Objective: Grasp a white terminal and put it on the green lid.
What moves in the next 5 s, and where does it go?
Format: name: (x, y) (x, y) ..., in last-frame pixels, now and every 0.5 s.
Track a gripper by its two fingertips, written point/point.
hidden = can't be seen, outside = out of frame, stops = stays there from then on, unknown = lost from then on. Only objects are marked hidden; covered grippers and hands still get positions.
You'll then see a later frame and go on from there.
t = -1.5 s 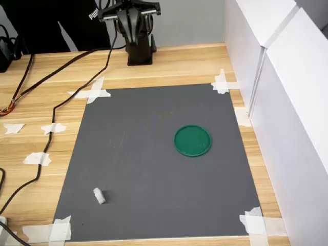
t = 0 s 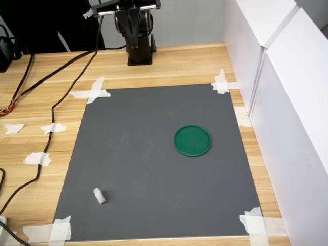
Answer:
white terminal: (99, 196) (99, 196) (99, 196) (99, 196) (99, 196) (99, 196) (99, 196) (99, 196) (99, 196) (99, 195) (97, 169)
black robot gripper: (133, 48)/(137, 48) (105, 65)/(120, 62) (77, 83)/(103, 75) (49, 100)/(87, 89) (56, 148)/(92, 131) (66, 179)/(99, 159) (77, 199)/(108, 179) (84, 204)/(112, 187) (91, 207)/(114, 192) (95, 202)/(104, 196) (94, 175)/(104, 170)

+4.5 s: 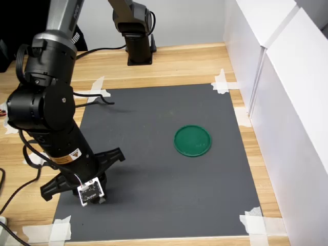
white terminal: (99, 195) (97, 169) (158, 134) (187, 123) (193, 127) (194, 130) (194, 132) (192, 132) stops
black robot gripper: (95, 202)/(104, 196) (94, 175)/(104, 170) (156, 140)/(163, 134) (186, 129)/(190, 124) (192, 133)/(197, 127) (194, 135)/(198, 129) (194, 138)/(198, 132) (191, 130)/(197, 124) (181, 114)/(189, 109) (145, 81)/(151, 78) (108, 49)/(113, 48)

